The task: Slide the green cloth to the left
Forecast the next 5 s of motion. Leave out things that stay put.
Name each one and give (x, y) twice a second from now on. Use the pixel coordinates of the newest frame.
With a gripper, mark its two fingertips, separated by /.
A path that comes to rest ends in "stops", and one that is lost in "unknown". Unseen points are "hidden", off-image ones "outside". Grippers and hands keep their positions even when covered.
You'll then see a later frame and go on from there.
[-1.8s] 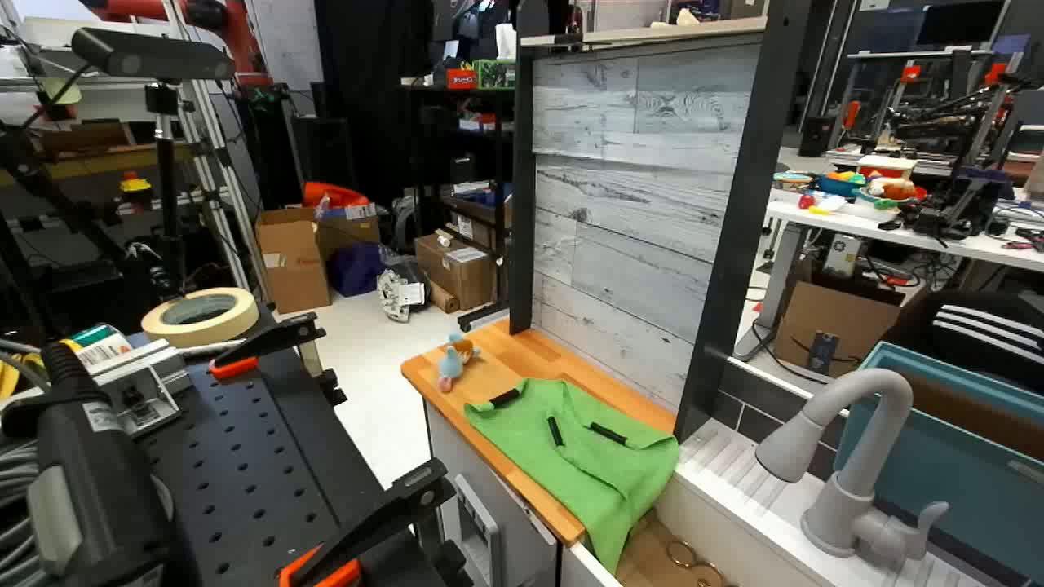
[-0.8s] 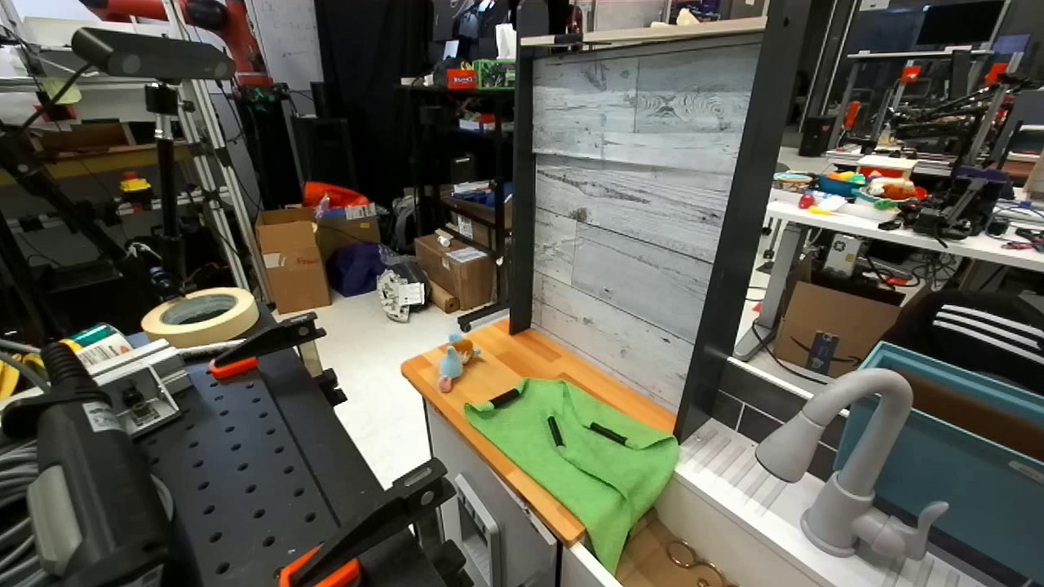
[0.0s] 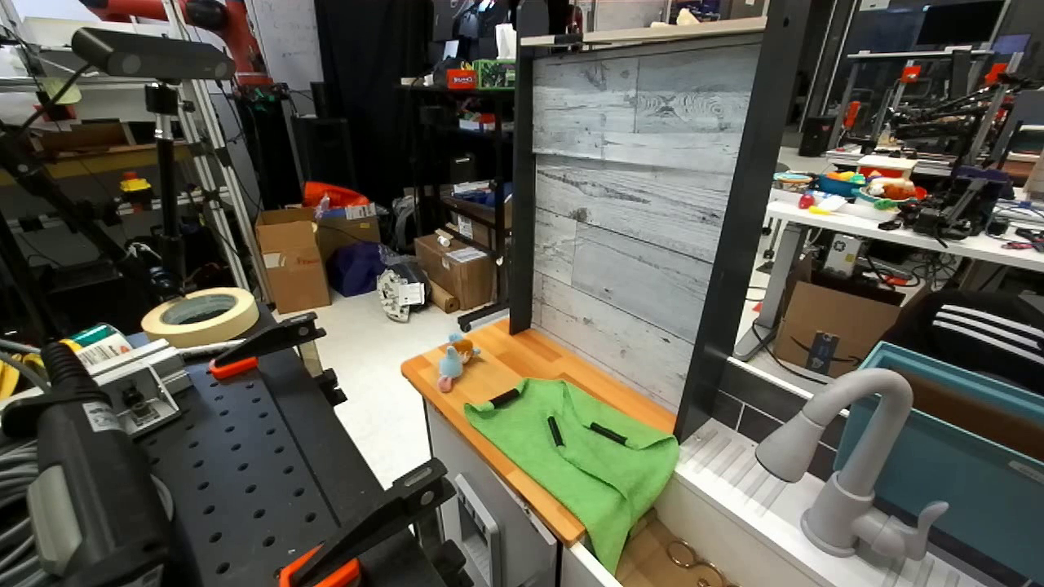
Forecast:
gripper: outside outside outside outside outside outside outside outside outside outside (511, 2)/outside

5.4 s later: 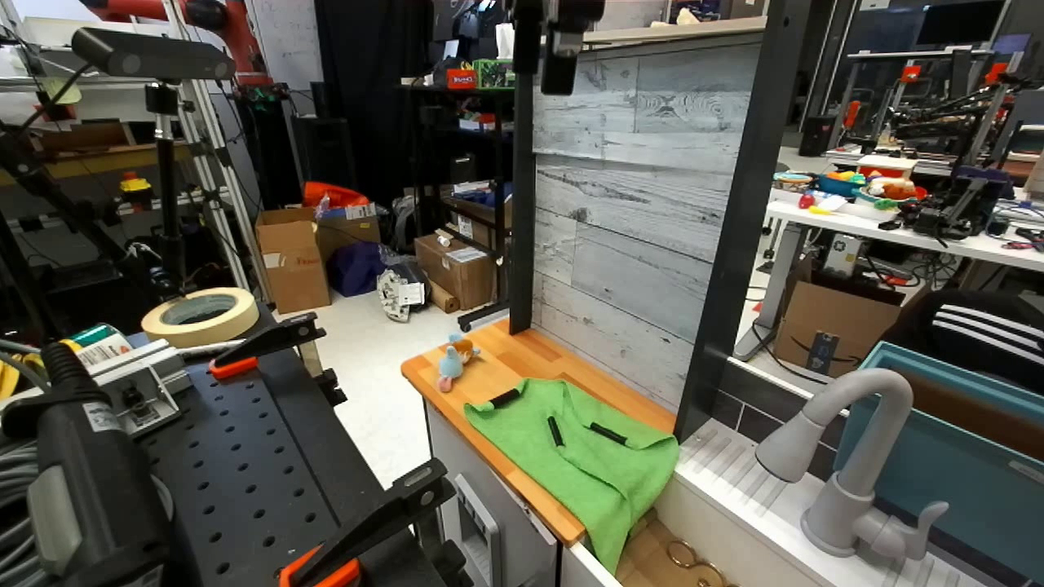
gripper: (558, 94)/(529, 77) (560, 203)/(539, 176) (573, 316)/(549, 279) (556, 402)/(532, 356) (568, 422)/(541, 377) (583, 441)/(553, 398) (587, 453)/(555, 411) (588, 451)/(556, 410) (585, 451)/(554, 409) (585, 455)/(554, 414) (587, 466)/(556, 425)

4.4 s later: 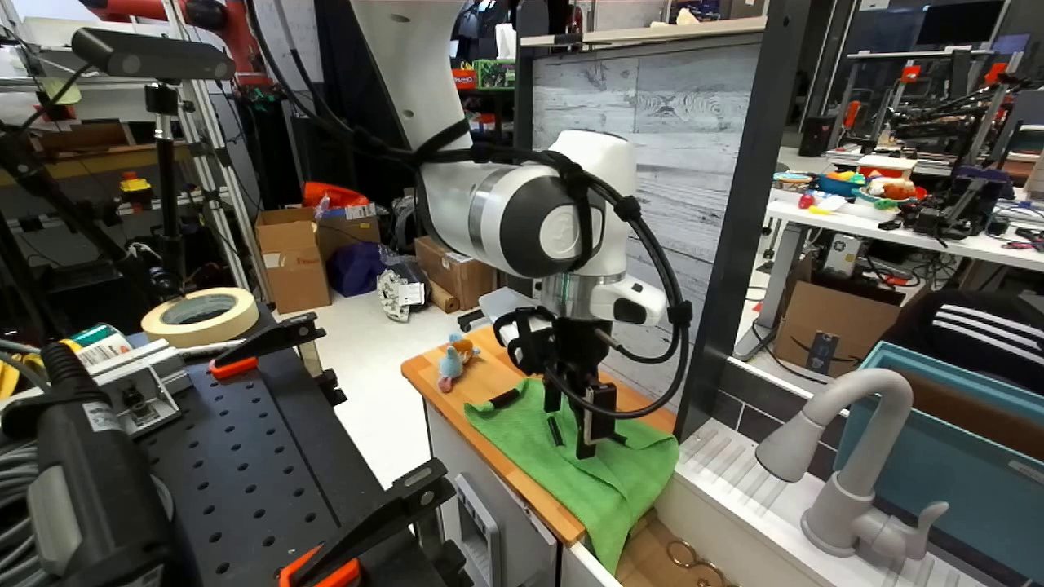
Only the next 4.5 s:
green cloth: (582, 455) (584, 454) (587, 450) (590, 436) (581, 413) (567, 392) (561, 384) (560, 383) stops
gripper: (584, 454)/(553, 412) (586, 465)/(555, 423) (589, 463)/(559, 422) (593, 443)/(562, 406) (579, 426)/(550, 394) (568, 404)/(540, 377) (562, 396)/(534, 370) (559, 394)/(531, 367) (535, 360)/(506, 334) (510, 343)/(482, 316)

